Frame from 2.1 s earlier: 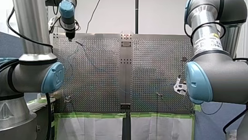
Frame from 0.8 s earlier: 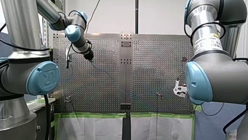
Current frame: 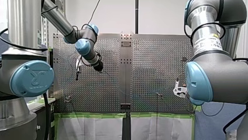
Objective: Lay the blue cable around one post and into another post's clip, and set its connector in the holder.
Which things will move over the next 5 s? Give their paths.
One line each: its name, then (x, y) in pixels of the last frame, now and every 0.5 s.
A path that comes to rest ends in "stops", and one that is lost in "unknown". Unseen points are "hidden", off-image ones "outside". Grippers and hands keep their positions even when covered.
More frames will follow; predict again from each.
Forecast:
robot's left gripper: (102, 69) (113, 70) (127, 68) (138, 66) (142, 68) (134, 82) (136, 88) (136, 97) (134, 109) (132, 119) (132, 110)

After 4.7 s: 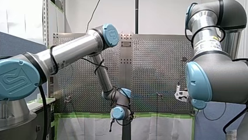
robot's left gripper: (132, 115) (132, 105) (132, 99) (132, 98) (133, 95) (132, 94) (132, 95) (133, 95) (133, 94) stops

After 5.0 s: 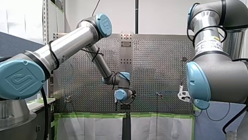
robot's right gripper: (190, 93) (190, 93) (192, 93) (193, 93) (194, 93) (195, 93) (195, 94) (195, 94) (196, 94) (198, 94) (199, 94)

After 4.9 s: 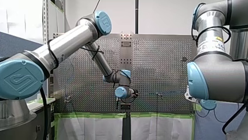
robot's left gripper: (137, 94) (136, 94) (136, 93) (137, 93) (137, 94) (138, 91) (136, 88) (137, 87) (135, 88) (134, 88) (132, 88)

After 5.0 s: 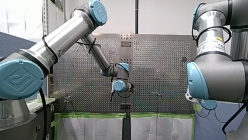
robot's left gripper: (132, 88) (132, 88) (132, 90) (136, 93) (137, 92) (136, 91) (136, 90) (136, 90) (136, 90) (136, 90) (139, 93)

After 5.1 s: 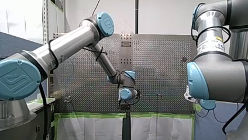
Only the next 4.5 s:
robot's left gripper: (139, 94) (141, 98) (145, 99) (146, 99) (142, 99) (141, 99) (139, 99) stops
robot's right gripper: (198, 94) (203, 94) (206, 92) (203, 92) (201, 96) (200, 96) (200, 96) (199, 97) (199, 97) (198, 95)

